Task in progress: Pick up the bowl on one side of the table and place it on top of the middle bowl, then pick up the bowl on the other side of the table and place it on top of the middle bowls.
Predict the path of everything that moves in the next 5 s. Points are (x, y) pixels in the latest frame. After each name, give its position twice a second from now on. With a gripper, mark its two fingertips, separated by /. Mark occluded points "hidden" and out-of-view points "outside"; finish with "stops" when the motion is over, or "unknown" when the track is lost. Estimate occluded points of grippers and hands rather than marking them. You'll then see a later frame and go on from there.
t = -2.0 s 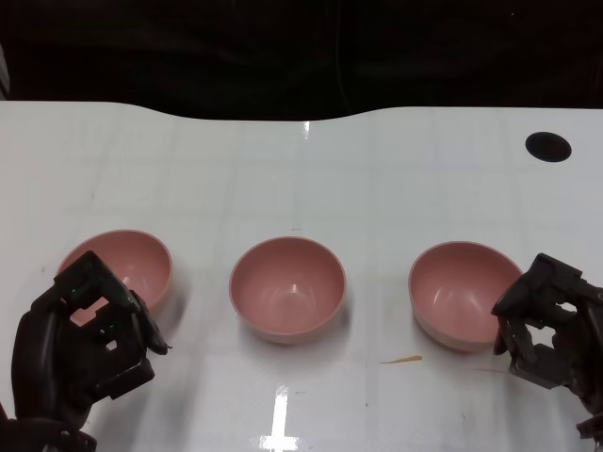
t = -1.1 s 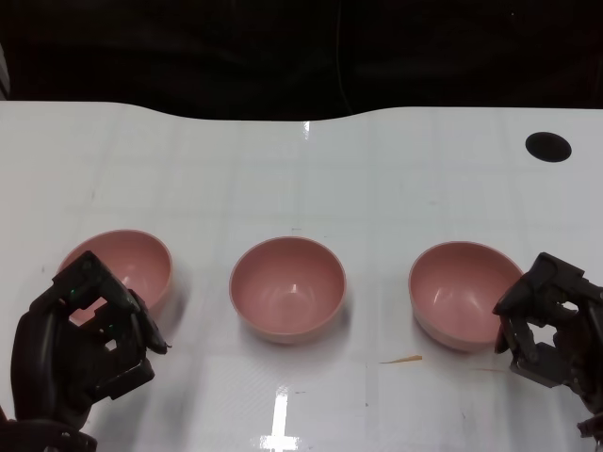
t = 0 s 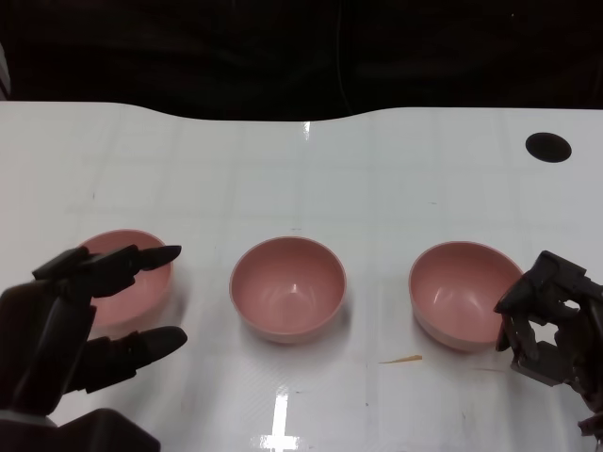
pink bowl: (115, 281) (115, 281) (115, 281) (115, 281) (115, 281) (115, 281) (114, 281) (113, 279) (132, 273) (145, 260) (169, 229)
left gripper: (186, 336)/(181, 249) (185, 337)/(183, 250) (134, 352)/(136, 274) (134, 351)/(135, 276) (143, 354)/(143, 284) (150, 353)/(151, 289) (148, 350)/(154, 292) (144, 341)/(155, 290) (155, 329)/(166, 280) (158, 315)/(163, 270) (174, 291)/(177, 242)

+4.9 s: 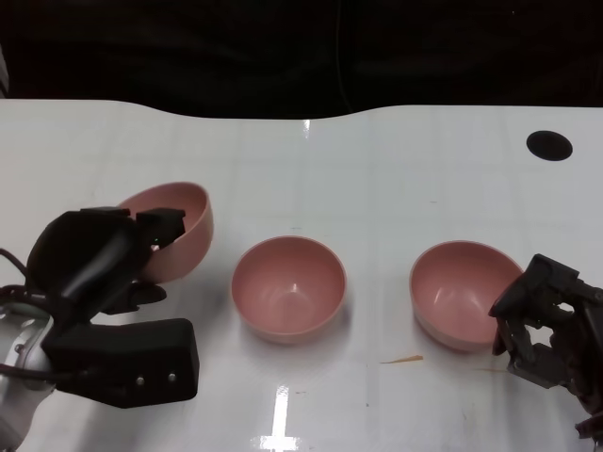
pink bowl: (158, 234) (212, 209) (248, 234) (272, 254) (279, 265) (284, 272) (285, 273) (283, 276) (284, 282) (289, 282) (281, 282)
pink bowl: (287, 290) (287, 290) (287, 290) (287, 290) (287, 290) (287, 290) (287, 290) (287, 288) (285, 280) (285, 280) (274, 283)
left gripper: (166, 294)/(168, 246) (207, 279)/(215, 229) (237, 303)/(247, 255) (256, 321)/(270, 274) (262, 329)/(280, 282) (264, 333)/(285, 288) (264, 331)/(285, 291) (265, 335)/(286, 294) (266, 338)/(288, 299) (273, 343)/(305, 293) (289, 353)/(310, 284)

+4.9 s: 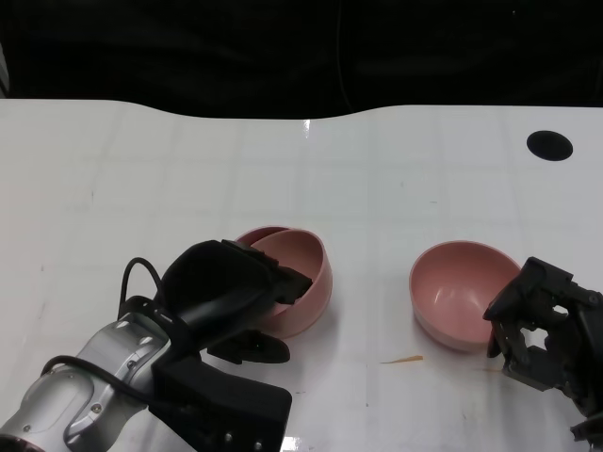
pink bowl: (282, 282) (280, 279) (279, 276) (278, 273) (269, 280) (265, 286) stops
pink bowl: (274, 282) (272, 283) (270, 284) (268, 284) (267, 292) (268, 299) stops
left gripper: (289, 354)/(310, 284) (287, 351)/(310, 281) (285, 347)/(309, 278) (283, 344)/(309, 275) (282, 313)/(308, 234) (276, 291)/(296, 201) (269, 288)/(283, 194) (262, 287)/(272, 192) (253, 289)/(261, 193) (248, 279)/(255, 192) (220, 259)/(229, 192)

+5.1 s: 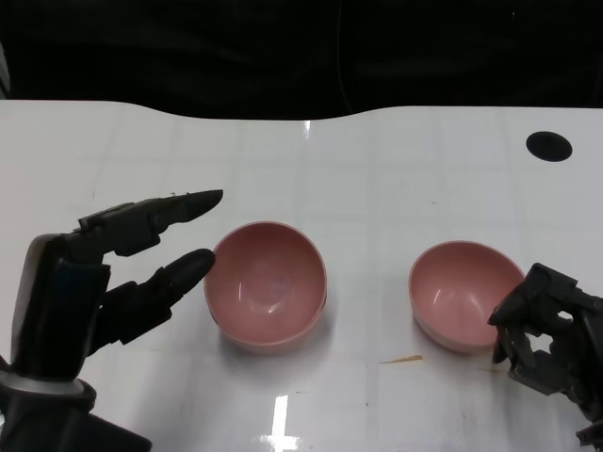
left gripper: (213, 254)/(222, 192) (187, 236)/(198, 188) (122, 238)/(163, 220) (114, 265)/(158, 287) (106, 291)/(154, 353) (113, 307)/(154, 371) (115, 312)/(154, 375) (115, 313)/(154, 376) stops
right gripper: (501, 324)/(489, 323) (501, 324)/(488, 323) (501, 324)/(488, 323) (502, 325)/(489, 324) (502, 326)/(490, 325) (503, 325)/(491, 324) (508, 319)/(491, 316) (486, 328)/(465, 294) (452, 366)/(447, 267) (444, 361)/(435, 265) (441, 359)/(429, 278)

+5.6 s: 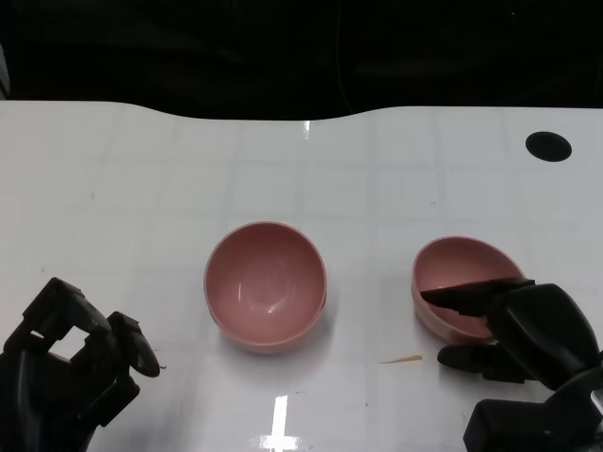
pink bowl: (470, 292) (450, 256) (430, 219) (397, 190) (327, 200) (288, 225) (273, 250) (276, 257) (280, 252) (282, 256) (278, 265)
right gripper: (438, 356)/(421, 295) (425, 320)/(413, 266) (413, 283)/(406, 238) (389, 256)/(384, 217) (336, 270)/(322, 233) (307, 293)/(291, 260) (296, 314)/(279, 283) (296, 320)/(280, 289) (297, 314)/(282, 283) (297, 320)/(282, 290) (296, 327)/(281, 298)

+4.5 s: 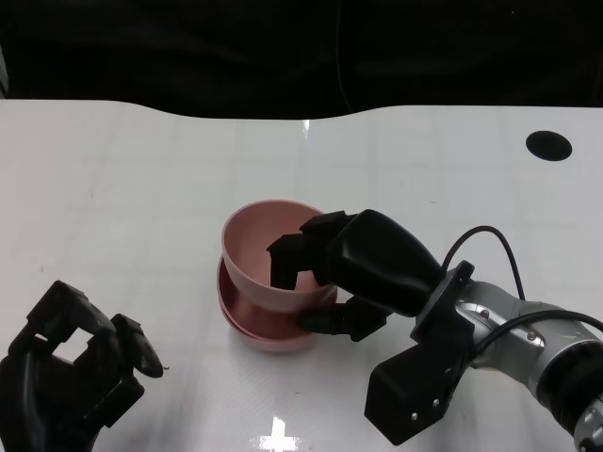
pink bowl: (277, 284) (277, 283) (271, 271) (273, 275) (275, 278) stops
pink bowl: (282, 256) (278, 265) (270, 271) (275, 277) (279, 283) (283, 287) stops
right gripper: (297, 320)/(282, 290) (296, 327)/(281, 298) (294, 326)/(274, 294) (294, 334)/(260, 277) (293, 342)/(245, 259) (293, 348)/(233, 246) (293, 349)/(234, 248) (304, 347)/(246, 242) (351, 333)/(317, 211) (399, 320)/(387, 180) (457, 301)/(457, 221)

